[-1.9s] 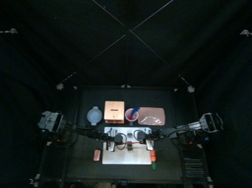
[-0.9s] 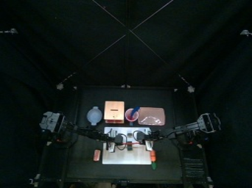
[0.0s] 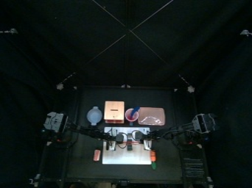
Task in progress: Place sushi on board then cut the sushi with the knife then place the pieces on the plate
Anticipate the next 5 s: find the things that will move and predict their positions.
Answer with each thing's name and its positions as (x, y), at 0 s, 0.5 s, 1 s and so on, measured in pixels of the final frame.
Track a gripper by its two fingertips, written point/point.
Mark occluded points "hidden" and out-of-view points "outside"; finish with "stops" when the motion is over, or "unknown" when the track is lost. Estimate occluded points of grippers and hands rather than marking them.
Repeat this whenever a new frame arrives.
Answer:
red knife: (132, 142) (132, 142) (133, 146) (133, 146) (133, 146) (133, 146) (133, 146) (133, 146) (133, 147) (132, 150) (132, 150)
robot's left gripper: (122, 143)/(121, 146) (122, 143)/(121, 146) (121, 147)/(121, 150) (122, 148)/(121, 151) (122, 148)/(121, 151) (122, 148)/(121, 151) (122, 148)/(121, 151) (122, 148)/(121, 151) (122, 148)/(121, 151) (121, 149)/(121, 152) (121, 151)/(120, 155)
robot's right gripper: (141, 143)/(141, 142) (141, 143)/(141, 142) (142, 145)/(141, 144) (142, 146)/(141, 145) (142, 146)/(141, 145) (141, 146)/(141, 145) (141, 145)/(141, 144) (141, 146)/(141, 144) (141, 146)/(141, 145) (141, 150)/(141, 149) (141, 152)/(141, 151)

